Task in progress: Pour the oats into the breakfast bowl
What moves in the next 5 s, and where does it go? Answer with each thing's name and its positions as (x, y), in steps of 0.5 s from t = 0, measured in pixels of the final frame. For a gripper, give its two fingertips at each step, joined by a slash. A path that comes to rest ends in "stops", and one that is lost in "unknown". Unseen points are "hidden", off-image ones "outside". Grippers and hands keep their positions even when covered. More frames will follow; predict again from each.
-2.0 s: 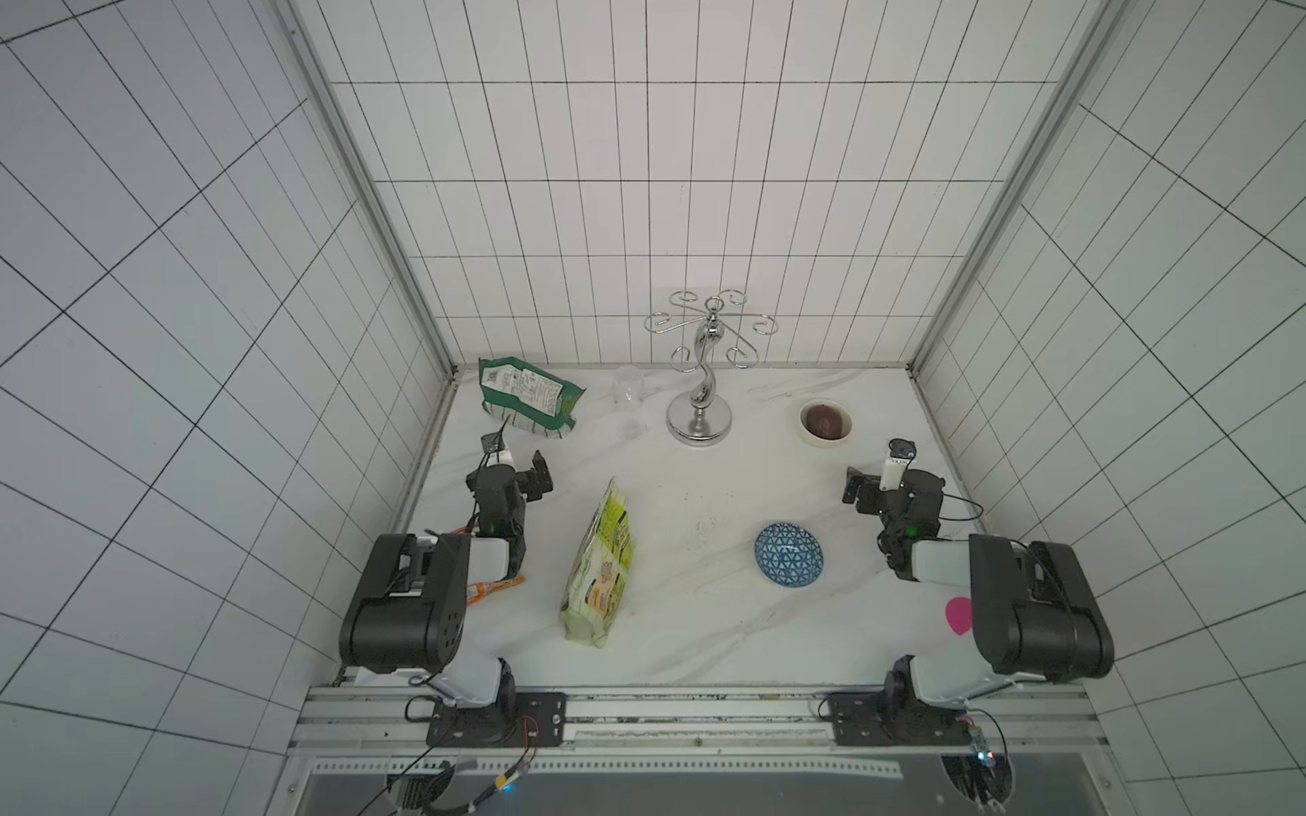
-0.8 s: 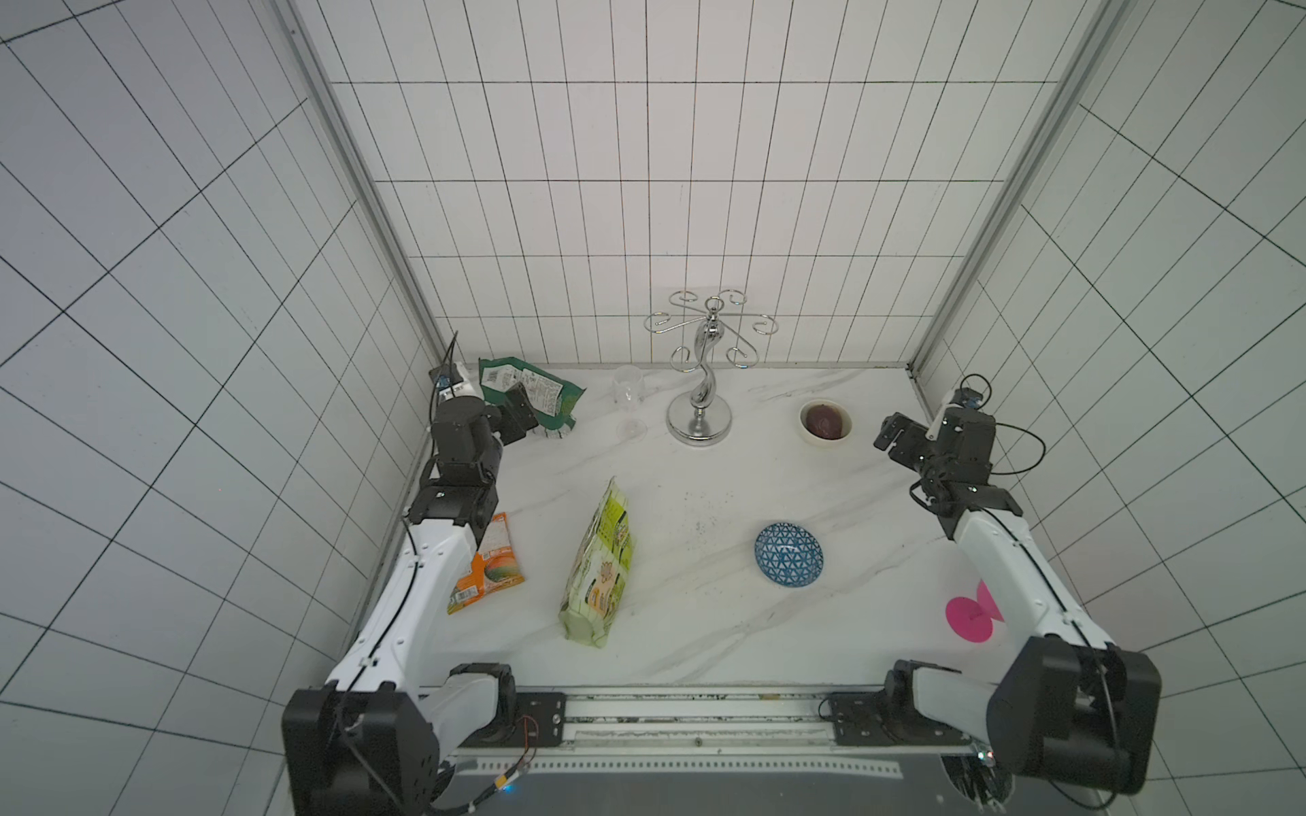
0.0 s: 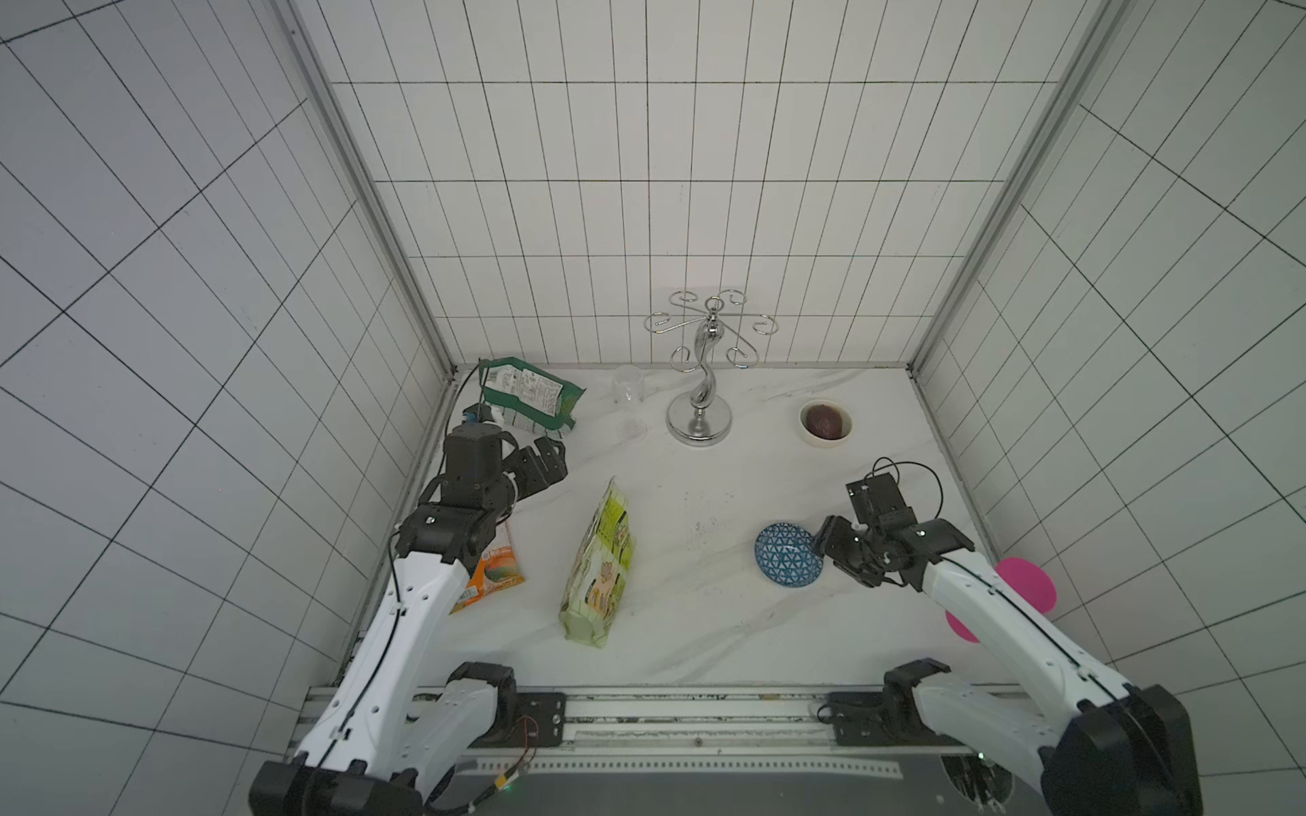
blue patterned bowl: (788, 553) (788, 553) (784, 543) (718, 547) (692, 557) stops
light green oats bag: (598, 567) (598, 567) (598, 567) (598, 567) (598, 567) (598, 567) (598, 567) (595, 566) (597, 540) (624, 478) (659, 443)
robot's left gripper: (514, 469)/(560, 447) (517, 469)/(563, 448) (522, 471)/(567, 449) (529, 473)/(573, 451) (526, 473)/(570, 451) (497, 473)/(543, 445) (452, 484)/(499, 447) (433, 492)/(479, 449) (430, 492)/(476, 449) (433, 492)/(478, 450) (456, 484)/(501, 447)
robot's right gripper: (810, 543)/(839, 561) (805, 550)/(821, 559) (804, 558)/(806, 559) (743, 554)/(745, 555) (710, 559)/(723, 561) (659, 524)/(707, 529) (578, 521)/(631, 522) (591, 538)/(592, 538) (594, 502)/(595, 502) (624, 453)/(624, 453) (658, 404)/(659, 404)

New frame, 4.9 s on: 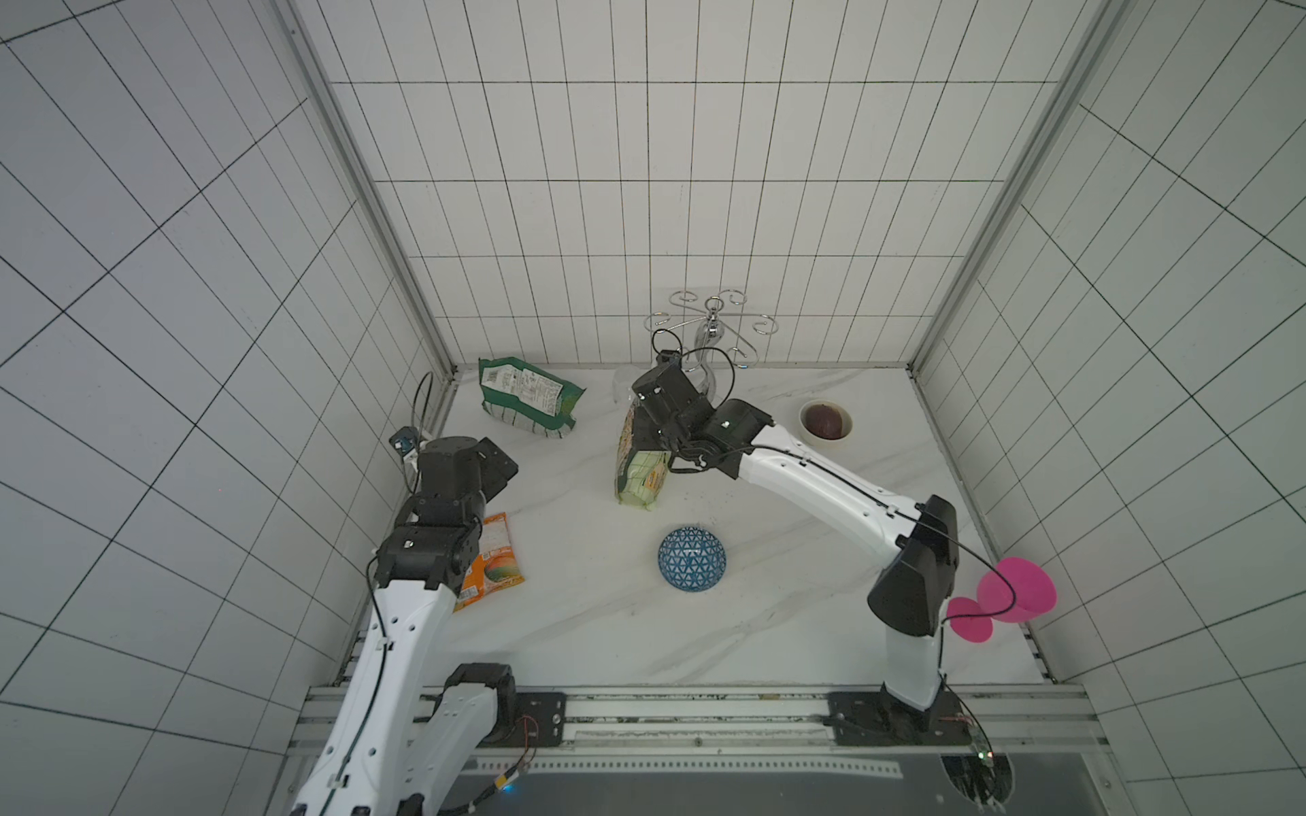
light green oats bag: (647, 443) (692, 443) (797, 494) (829, 577) (814, 571) (792, 559) stops
robot's left gripper: (447, 488)/(492, 448) (475, 476)/(519, 443) (517, 469)/(561, 447) (603, 493)/(649, 484) (624, 512)/(672, 501) (614, 513)/(660, 499) (634, 521)/(678, 509) (699, 530)/(734, 526) (729, 541)/(760, 538) (719, 531)/(747, 523) (729, 535)/(760, 528)
robot's right gripper: (645, 419)/(645, 419) (698, 418)/(698, 418) (808, 468)/(809, 468) (833, 551)/(834, 551) (816, 543)/(817, 543) (785, 515)/(802, 517) (807, 493)/(848, 500) (845, 540)/(860, 548) (813, 540)/(821, 545) (802, 523)/(809, 527) (810, 523)/(821, 529)

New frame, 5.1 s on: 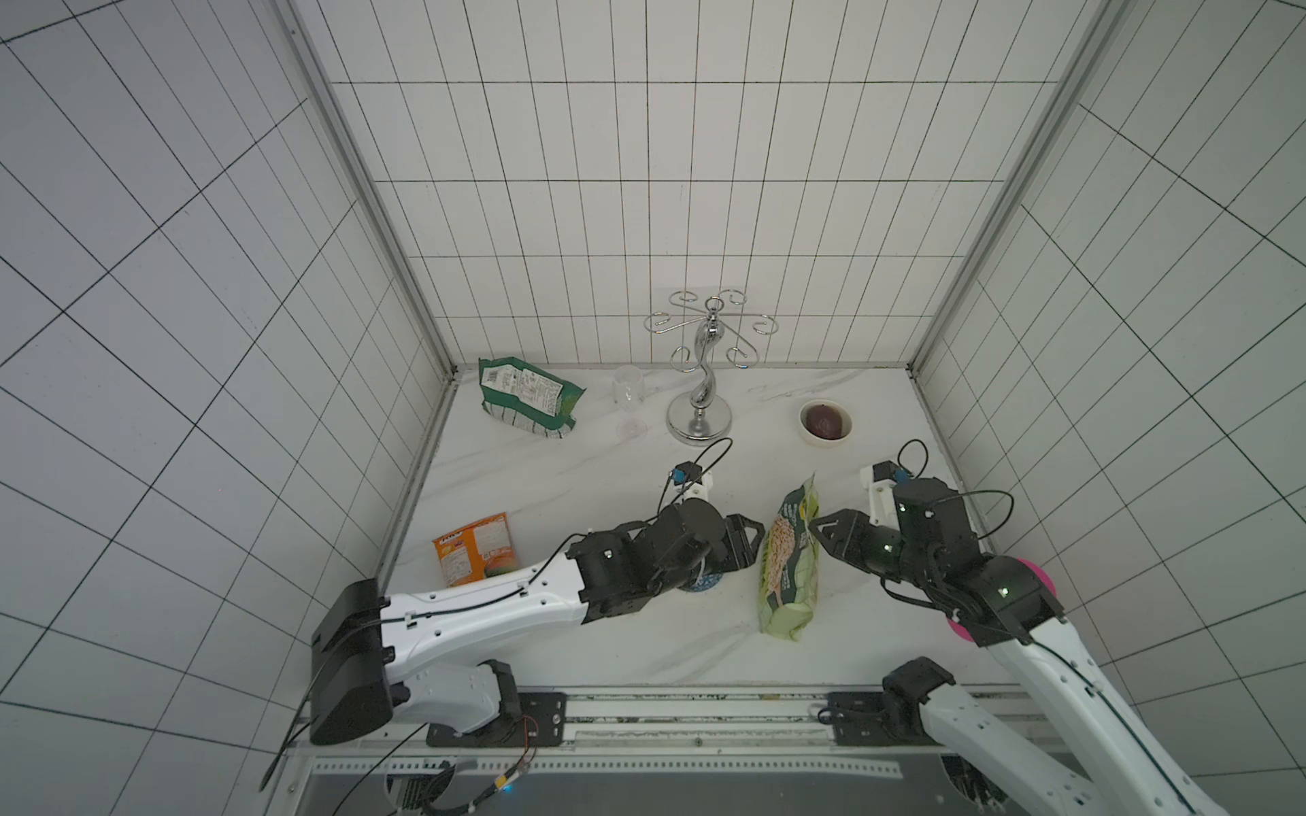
robot's left gripper: (731, 536)/(762, 530) (736, 539)/(768, 532) (737, 540)/(769, 534) (739, 540)/(771, 534) (750, 543)/(783, 538) (771, 536)/(803, 531) (789, 523)/(817, 520) (796, 527)/(811, 525) stops

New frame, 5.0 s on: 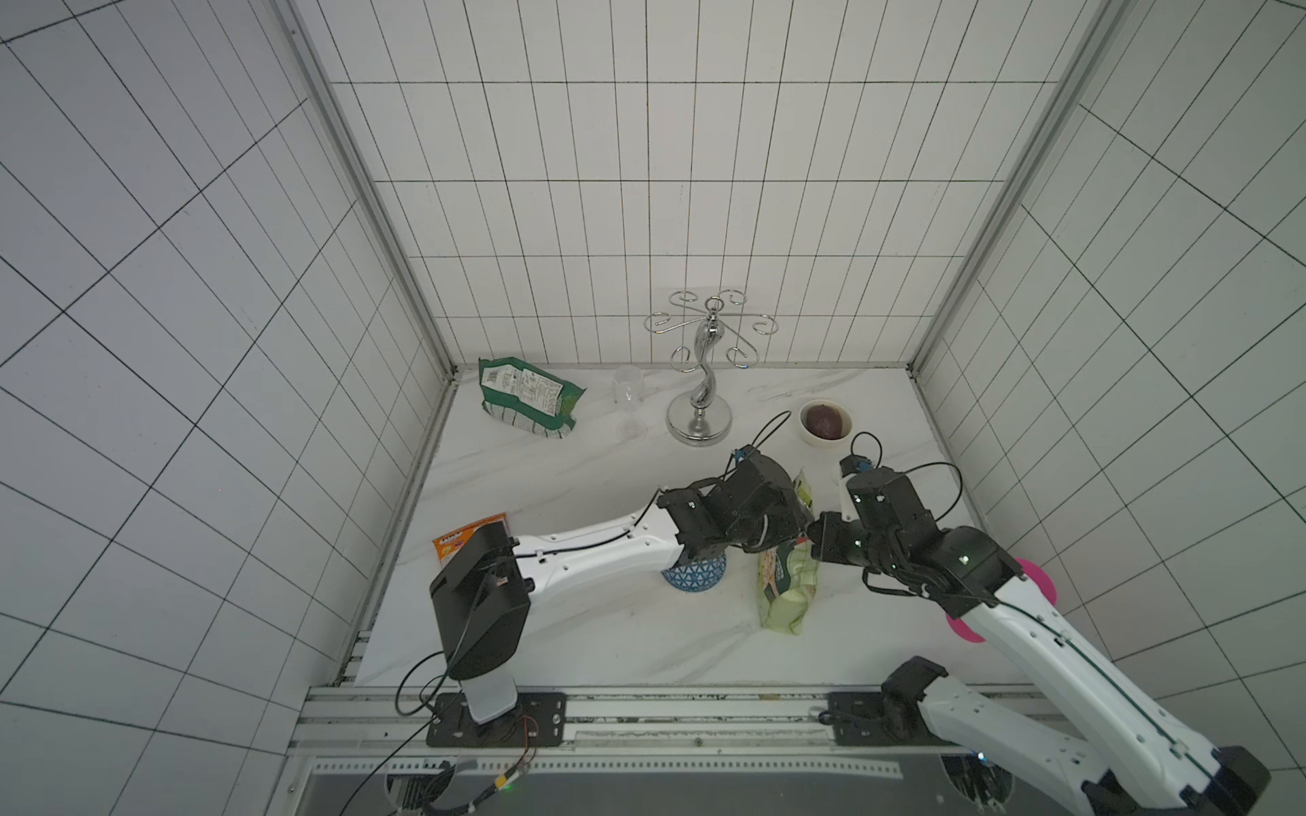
light green oats bag: (788, 555) (798, 551) (800, 549) (800, 547) (800, 547) (803, 541) (795, 524) (794, 523) (795, 526) (788, 520) (779, 512)
robot's left gripper: (803, 519)/(804, 519) (793, 504)/(794, 504) (797, 511)/(799, 510) (783, 495)/(818, 488) (774, 492)/(800, 492) (787, 481)/(789, 481) (769, 465)/(779, 466) (754, 475)/(790, 475) (772, 499)/(790, 497) (778, 503)/(780, 503) (766, 488)/(767, 487)
robot's right gripper: (811, 529)/(811, 529) (839, 529)/(839, 529) (832, 524)/(855, 527) (832, 526)/(847, 528) (834, 518)/(844, 519) (843, 501)/(844, 502) (829, 473)/(830, 473) (820, 479)/(843, 483) (816, 489)/(839, 493) (803, 459)/(829, 464) (801, 424)/(834, 432)

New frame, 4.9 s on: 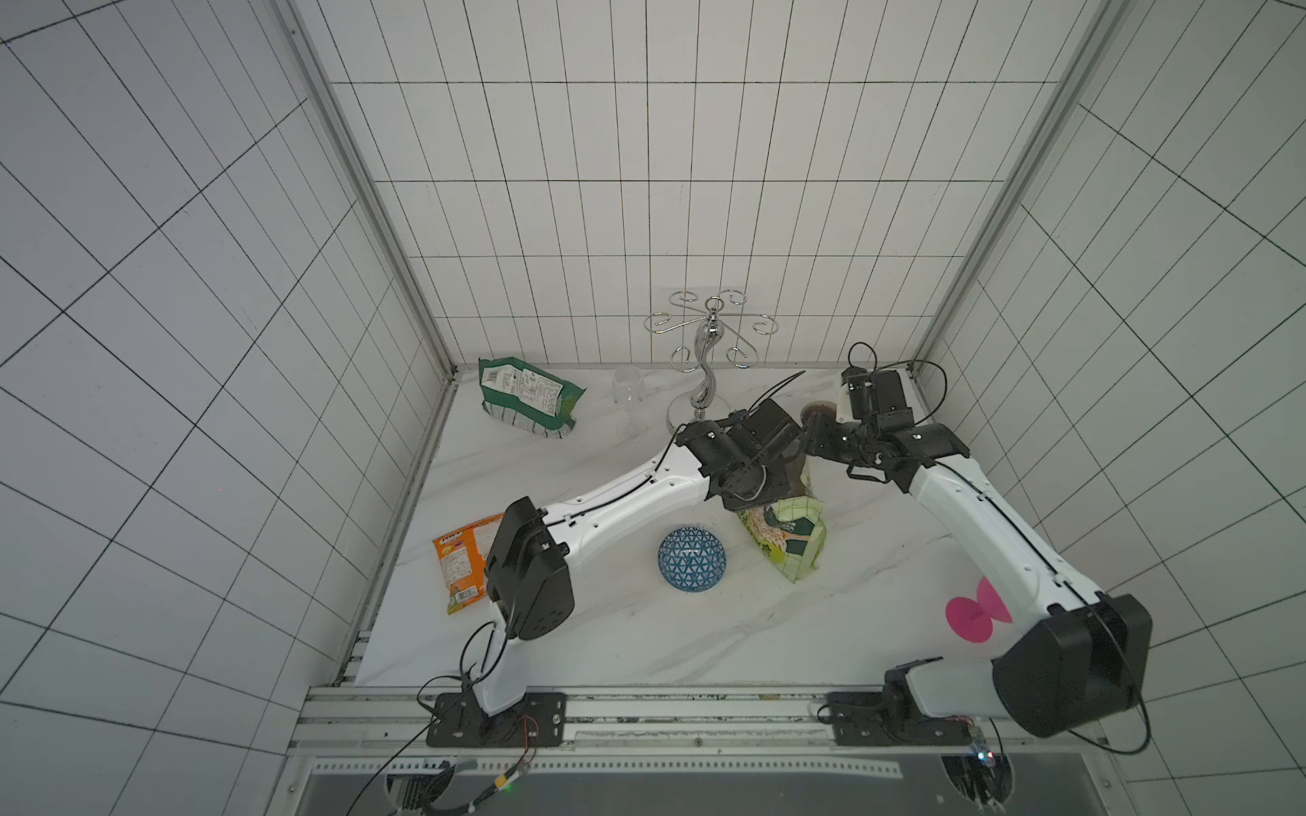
light green oats bag: (782, 512) (770, 514) (765, 514) (765, 512) (759, 510) (755, 506) (751, 504) (755, 497) (762, 494) (753, 492) (753, 499)
robot's left gripper: (772, 493)/(773, 493) (758, 482)/(759, 482) (753, 479)/(754, 478) (752, 478)/(753, 478) (747, 476)/(747, 476) (740, 475)/(741, 475) (736, 476)/(737, 475) (728, 468)/(744, 460) (694, 439)/(726, 423) (664, 440)/(695, 427) (645, 453)/(672, 441)
robot's right gripper: (801, 432)/(828, 438) (811, 472)/(856, 478) (778, 540)/(822, 535) (759, 558)/(804, 549) (748, 551)/(793, 541) (743, 545)/(788, 537) (745, 541)/(781, 534) (762, 535)/(767, 534) (783, 544)/(790, 541) (785, 540)/(791, 536) (793, 537)/(799, 531)

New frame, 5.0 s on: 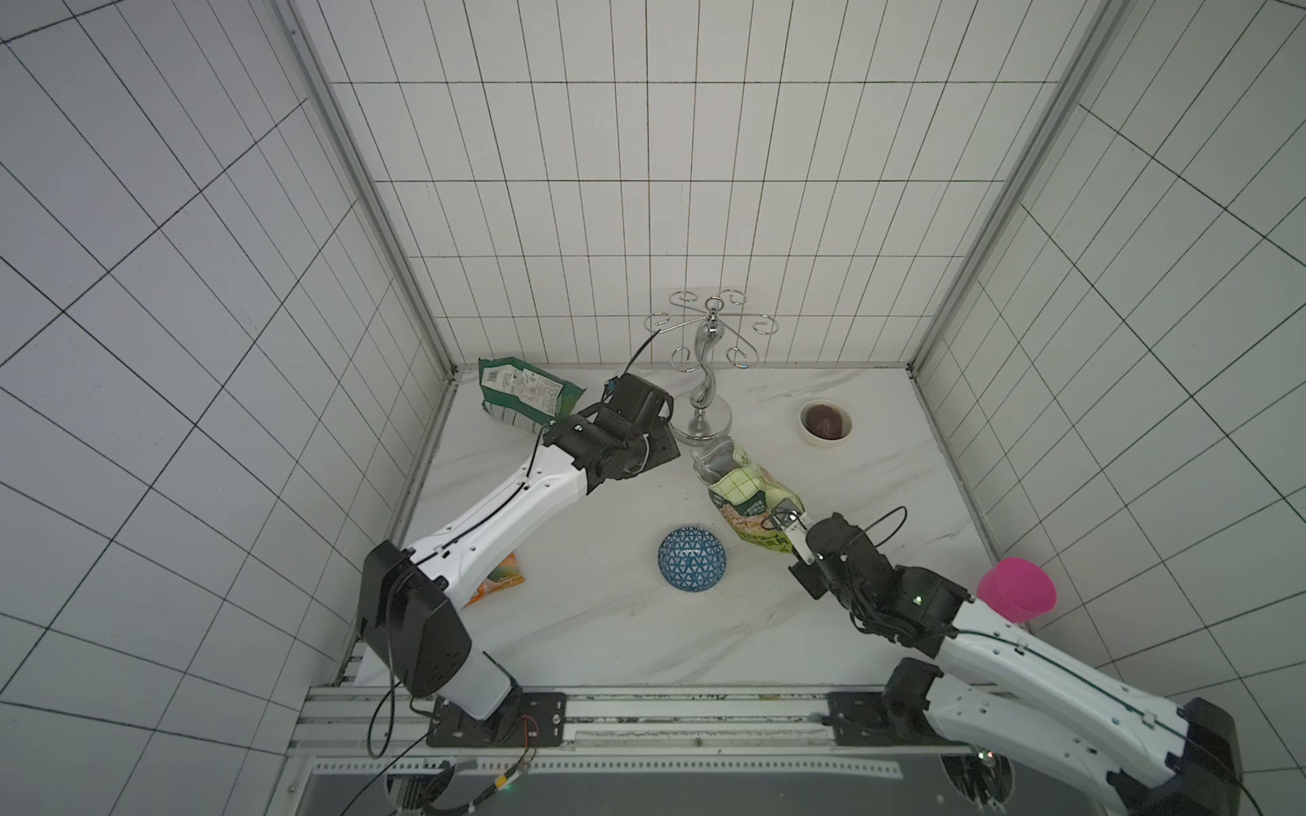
light green oats bag: (753, 500) (758, 511) (760, 520) (769, 532) (776, 545) (777, 547) (769, 540) (761, 530) (757, 524) stops
robot's left gripper: (646, 454)/(673, 442) (660, 469)/(683, 460) (653, 483)/(676, 474) (650, 505)/(672, 496) (660, 518)/(680, 509) (657, 522)/(678, 511) (656, 525)/(677, 514) (650, 531)/(671, 519) stops
robot's right gripper: (794, 537)/(800, 532) (808, 541)/(813, 535) (816, 541)/(819, 534) (832, 543)/(834, 534) (838, 546)/(839, 537) (834, 538)/(833, 529) (828, 526)/(826, 518) (817, 517)/(814, 509) (808, 510)/(805, 502) (804, 506)/(801, 498) (795, 507)/(791, 500)

